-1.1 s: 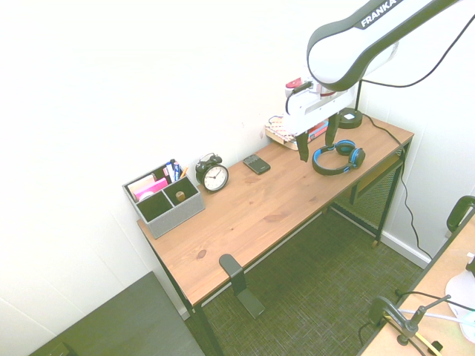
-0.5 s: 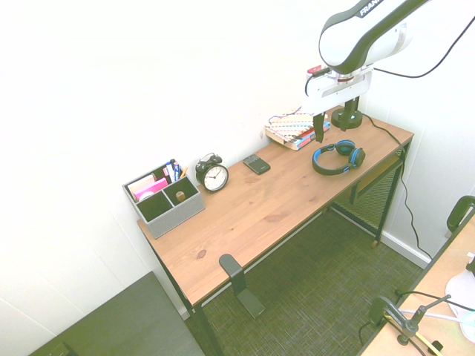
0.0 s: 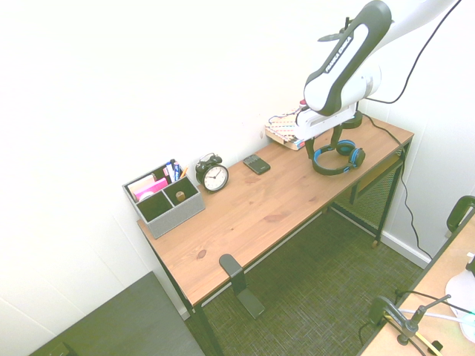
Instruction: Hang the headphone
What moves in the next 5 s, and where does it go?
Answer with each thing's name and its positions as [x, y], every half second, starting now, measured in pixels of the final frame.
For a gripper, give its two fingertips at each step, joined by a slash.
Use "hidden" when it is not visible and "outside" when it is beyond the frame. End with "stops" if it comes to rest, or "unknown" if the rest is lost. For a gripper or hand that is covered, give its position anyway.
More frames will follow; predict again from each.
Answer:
black and blue headphones: [338, 157] [338, 157] [338, 157] [338, 157] [339, 155] [339, 153] [332, 172] [305, 249] [293, 283] [276, 296] [271, 301]
robot gripper: [311, 159]/[332, 148] [311, 163]/[328, 154] [311, 167]/[323, 160] [311, 170]/[319, 166] [311, 171]/[318, 167] [312, 172]/[317, 169] [303, 191]/[308, 189] [273, 263]/[277, 260] [263, 298]/[268, 295] [246, 310]/[250, 307] [238, 315]/[251, 307]

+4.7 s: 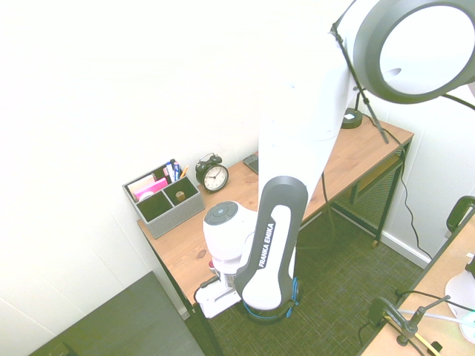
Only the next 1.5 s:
black and blue headphones: [272, 297] [270, 306] [259, 309] [247, 311]
robot gripper: [242, 311]/[246, 308] [235, 319]/[254, 306] [233, 287]/[256, 271] [232, 253]/[257, 235]

